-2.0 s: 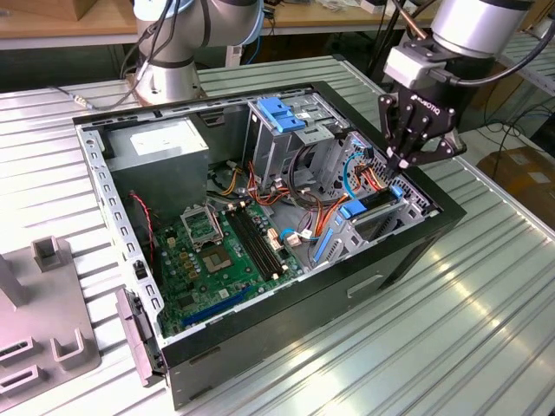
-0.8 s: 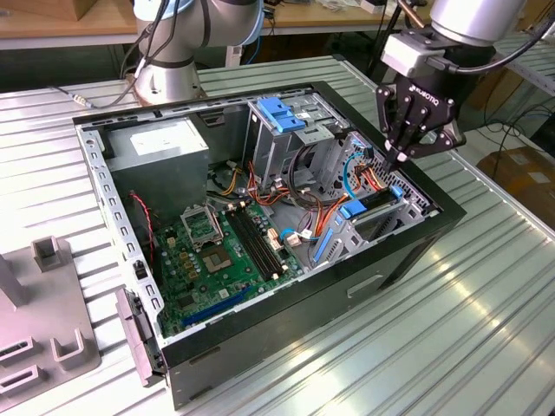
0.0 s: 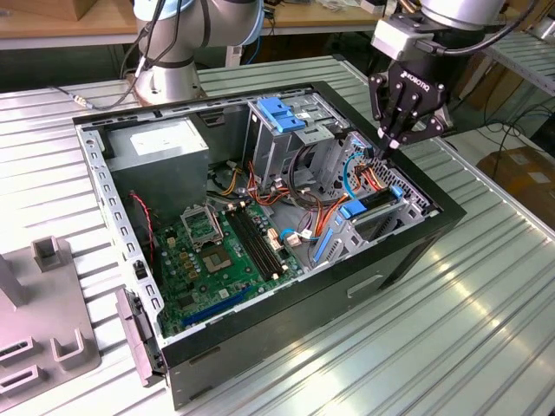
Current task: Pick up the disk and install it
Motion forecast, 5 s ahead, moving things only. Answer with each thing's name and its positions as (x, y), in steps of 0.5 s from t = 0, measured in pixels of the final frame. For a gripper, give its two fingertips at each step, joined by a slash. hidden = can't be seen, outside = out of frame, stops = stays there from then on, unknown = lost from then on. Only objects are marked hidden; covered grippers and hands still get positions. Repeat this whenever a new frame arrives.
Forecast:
gripper: (385, 155)/(386, 155) (375, 147)/(376, 147) (374, 146)/(374, 146) (373, 146)/(374, 146) (369, 142)/(376, 148) (367, 143)/(374, 149) (367, 147)/(374, 153) (371, 154)/(374, 156) (374, 159)/(375, 159) (373, 160)/(377, 163) (375, 164)/(375, 165)

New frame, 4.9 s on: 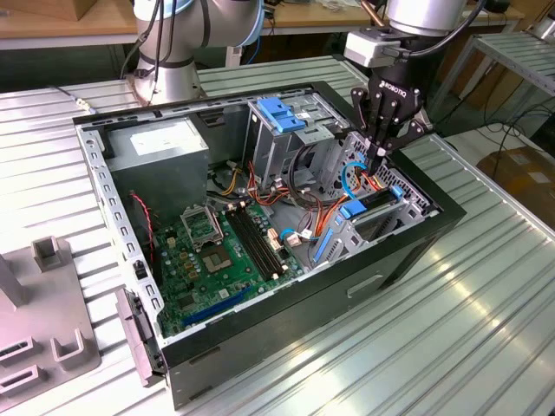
gripper: (375, 164)/(375, 164) (375, 165)/(375, 165) (370, 163)/(380, 170) (369, 164)/(382, 173) (374, 169)/(377, 171) (373, 172)/(376, 174) (373, 175)/(376, 177) (374, 176)/(377, 178) (378, 181)/(381, 184) stops

